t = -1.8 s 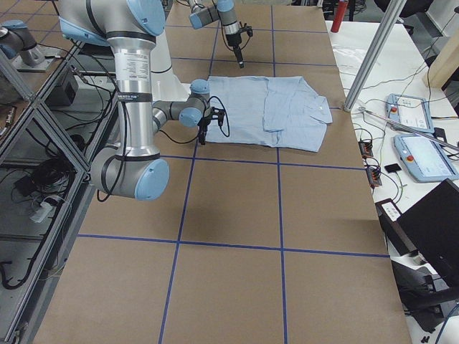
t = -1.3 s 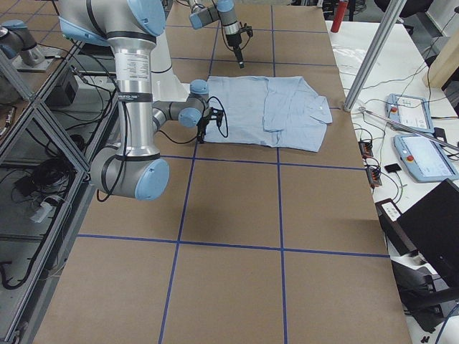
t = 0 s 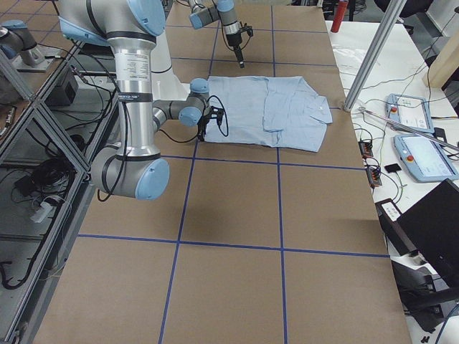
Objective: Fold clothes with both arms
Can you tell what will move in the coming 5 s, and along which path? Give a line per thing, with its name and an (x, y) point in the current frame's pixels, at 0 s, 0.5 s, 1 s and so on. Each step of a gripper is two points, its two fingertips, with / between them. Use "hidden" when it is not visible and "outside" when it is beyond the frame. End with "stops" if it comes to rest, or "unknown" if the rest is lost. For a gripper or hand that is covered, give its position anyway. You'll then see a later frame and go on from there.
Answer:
robot's left gripper: (240, 63)/(242, 68) (240, 63)/(242, 68) (240, 63)/(242, 68) (240, 63)/(242, 69) (240, 64)/(242, 69) (240, 64)/(242, 69) (238, 64)/(240, 70) (223, 70)/(225, 76) (217, 72)/(218, 78) (215, 75)/(215, 79) (213, 76)/(213, 80)
robot's right gripper: (204, 134)/(202, 141) (204, 134)/(203, 141) (205, 134)/(203, 141) (206, 135)/(204, 142) (206, 136)/(204, 142) (205, 139)/(205, 139) (206, 138)/(206, 138) (207, 136)/(207, 136) stops

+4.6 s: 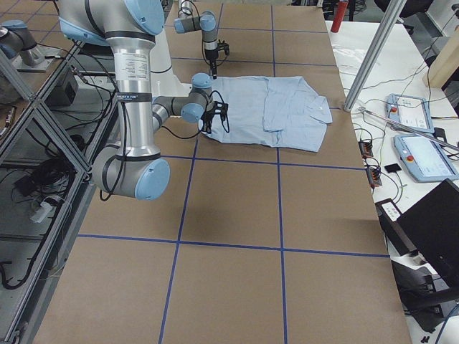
robot's right gripper: (209, 133)/(209, 133) (210, 133)/(210, 133) (211, 132)/(211, 132) (211, 131)/(211, 131) (212, 131)/(212, 132) (212, 132)/(212, 132) (212, 132)/(212, 132) (212, 132)/(212, 132) (213, 131)/(213, 131) (217, 128)/(217, 128) (222, 126)/(222, 126)

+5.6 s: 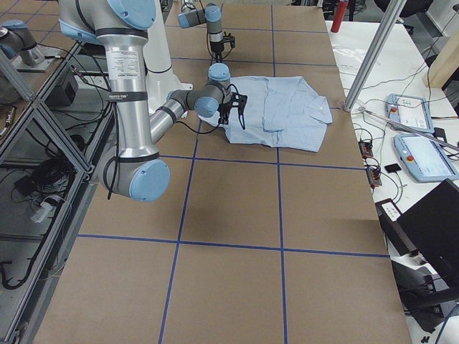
light blue shirt: (268, 110) (270, 110) (273, 110) (276, 110) (280, 109) (284, 109) (289, 108) (292, 108) (293, 109) stops
robot's left gripper: (221, 72)/(221, 72) (224, 70)/(224, 70) (226, 68)/(226, 68) (233, 64)/(233, 64) (240, 60)/(240, 60) (253, 53)/(253, 53) (273, 52)/(273, 52) (291, 53)/(291, 53) (297, 59)/(297, 59) (300, 62)/(300, 62) (302, 63)/(302, 63)
robot's right gripper: (226, 124)/(226, 124) (230, 123)/(230, 124) (233, 123)/(233, 123) (240, 119)/(239, 119) (253, 116)/(253, 116) (272, 115)/(272, 116) (291, 115)/(291, 116) (303, 115)/(303, 115) (308, 120)/(308, 120) (313, 122)/(313, 122) (316, 124)/(316, 124)

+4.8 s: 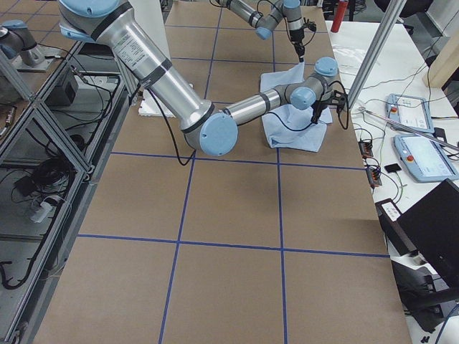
light blue shirt: (294, 110) (294, 112) (293, 113) (293, 113) (293, 113) (293, 113) (293, 113) (293, 113) (292, 114) (291, 115) (275, 124)
robot's left gripper: (301, 62)/(301, 62) (303, 63)/(303, 63) (302, 61)/(305, 63) (299, 56)/(304, 59) (298, 55)/(303, 59) stops
robot's right gripper: (315, 123)/(315, 123) (317, 126)/(317, 126) (317, 124)/(315, 135) (298, 124)/(296, 140) (283, 125)/(282, 140) (279, 129)/(278, 139) (277, 138)/(277, 139) (276, 140)/(276, 140) (275, 139)/(275, 139) (263, 139)/(263, 139) (246, 146)/(246, 146)

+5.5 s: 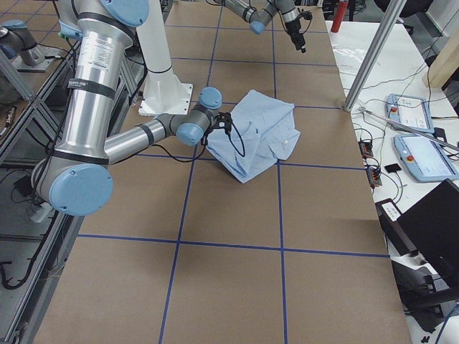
light blue shirt: (253, 135) (242, 137) (231, 139) (220, 141) stops
robot's left gripper: (299, 51)/(303, 53) (295, 52)/(300, 55) (288, 59)/(292, 62) (267, 74)/(271, 76) (250, 89)/(252, 93) (249, 97)/(251, 101) (247, 99)/(248, 102) (246, 98)/(247, 101) (246, 98)/(247, 101) (244, 99)/(245, 102) (241, 101)/(241, 102)
robot's right gripper: (203, 140)/(203, 140) (165, 132)/(165, 132) (176, 117)/(177, 128) (213, 107)/(214, 125) (228, 106)/(229, 124) (232, 104)/(232, 123) stops

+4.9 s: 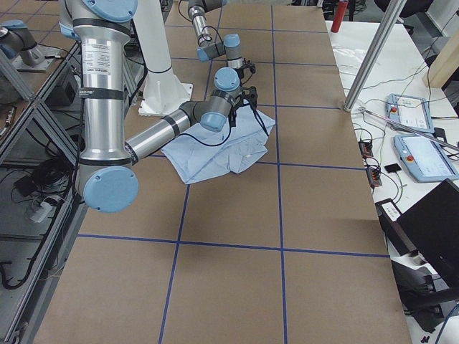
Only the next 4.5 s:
light blue shirt: (219, 141) (231, 132) (243, 123) (252, 117) (257, 115) (261, 113) stops
robot's left gripper: (241, 101)/(241, 102) (242, 96)/(242, 96) (266, 87)/(266, 87) (297, 87)/(297, 87) (307, 90)/(307, 90) (307, 88)/(308, 91) (305, 78)/(306, 83) (286, 63)/(286, 67) (271, 48)/(270, 52) (266, 48)/(265, 52)
robot's right gripper: (233, 104)/(233, 123) (234, 105)/(234, 124) (235, 105)/(235, 124) (237, 105)/(237, 124) (240, 106)/(240, 125) (243, 104)/(244, 123) (242, 101)/(243, 119) (237, 103)/(239, 119) (233, 98)/(235, 111) (230, 100)/(234, 111)

